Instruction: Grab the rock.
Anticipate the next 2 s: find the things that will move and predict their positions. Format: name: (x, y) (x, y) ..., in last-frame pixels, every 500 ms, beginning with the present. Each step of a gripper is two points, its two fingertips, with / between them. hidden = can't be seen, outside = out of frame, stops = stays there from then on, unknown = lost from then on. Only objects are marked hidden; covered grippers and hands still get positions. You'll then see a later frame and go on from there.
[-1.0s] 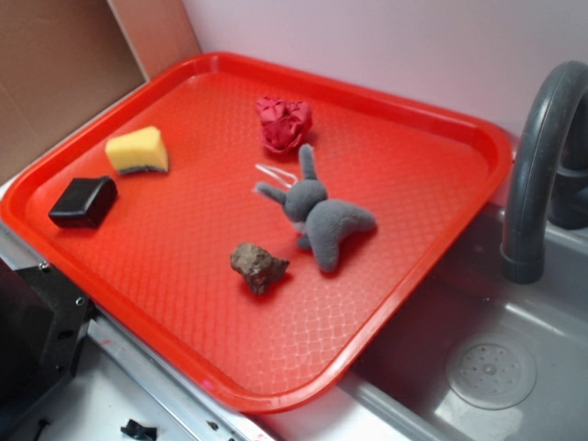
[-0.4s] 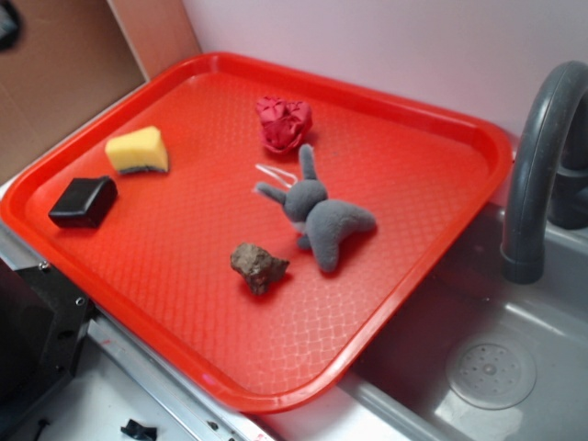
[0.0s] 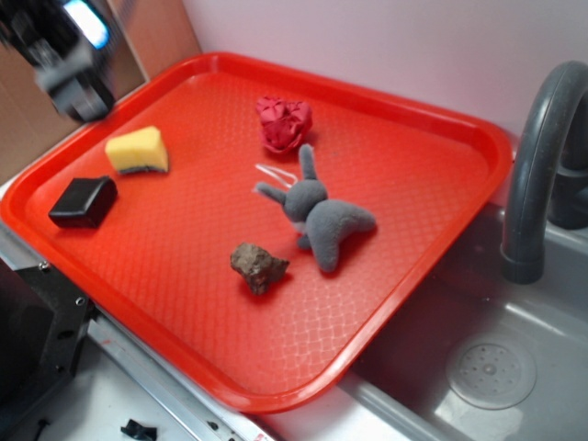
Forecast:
gray plush bunny: (322, 215) (322, 215) (322, 215) (382, 205) (414, 199)
robot gripper: (101, 110)/(106, 44) (149, 200)/(201, 134) (206, 266)/(260, 201) (243, 294)/(286, 243) (249, 291)/(282, 250)

